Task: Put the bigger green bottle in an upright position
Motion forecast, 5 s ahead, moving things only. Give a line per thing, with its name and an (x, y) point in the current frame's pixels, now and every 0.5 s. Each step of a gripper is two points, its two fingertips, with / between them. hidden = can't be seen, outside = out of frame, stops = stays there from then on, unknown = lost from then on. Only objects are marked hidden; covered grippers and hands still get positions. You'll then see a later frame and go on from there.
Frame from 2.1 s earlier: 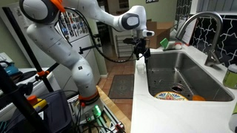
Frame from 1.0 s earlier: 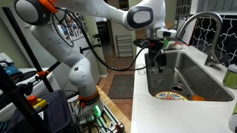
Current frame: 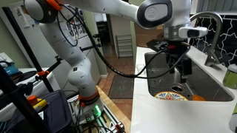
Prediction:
bigger green bottle with white top and black cap: (236, 117) (236, 117) (236, 117) (236, 117) (236, 117) (236, 117) (236, 116) (229, 111) (215, 102) (207, 91) (199, 81)
gripper: (183, 83)/(172, 74) (225, 96)/(199, 87) (233, 99)/(204, 90) outside/(209, 90) outside/(222, 98) outside/(228, 110) outside/(231, 119) outside/(218, 112) (216, 113)/(203, 100) (215, 113)/(202, 99) (195, 91)/(189, 78)

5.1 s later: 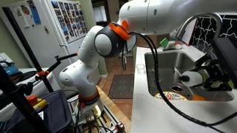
bigger green bottle with white top and black cap: (197, 78) (199, 79) (203, 85) (223, 106) (235, 116) (236, 117) (236, 117) (236, 117) (236, 117) hidden hidden
gripper: (194, 87)/(189, 74) (194, 86)/(193, 75) (199, 94)/(196, 82) (227, 118)/(216, 103) outside/(227, 110) outside/(236, 98) outside outside/(235, 99) outside/(228, 101) outside/(227, 109) outside

